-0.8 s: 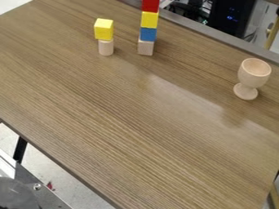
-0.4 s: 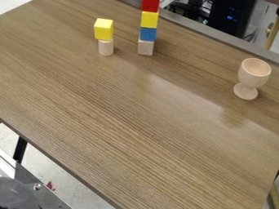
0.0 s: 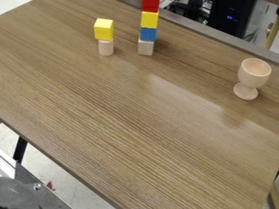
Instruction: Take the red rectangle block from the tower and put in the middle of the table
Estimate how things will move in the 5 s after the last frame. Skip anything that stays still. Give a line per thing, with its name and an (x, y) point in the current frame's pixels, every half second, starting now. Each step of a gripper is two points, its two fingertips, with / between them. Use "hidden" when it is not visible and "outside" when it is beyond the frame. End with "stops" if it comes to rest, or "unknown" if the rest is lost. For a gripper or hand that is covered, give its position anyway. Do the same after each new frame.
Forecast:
red rectangular block: (151, 2) (151, 2) (151, 2) (151, 2) (151, 2) (151, 2) (151, 2) (151, 1) (152, 0) (170, 2) (179, 12)

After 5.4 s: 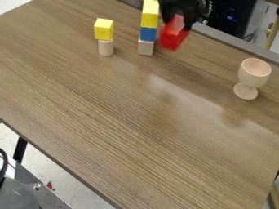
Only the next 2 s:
red rectangular block: (174, 32) (175, 58) (186, 72) (191, 74) (194, 76)
black robot gripper: (168, 24)/(187, 30) (168, 50)/(187, 57) (180, 63)/(199, 72) (184, 66)/(205, 74) (186, 67)/(208, 76)

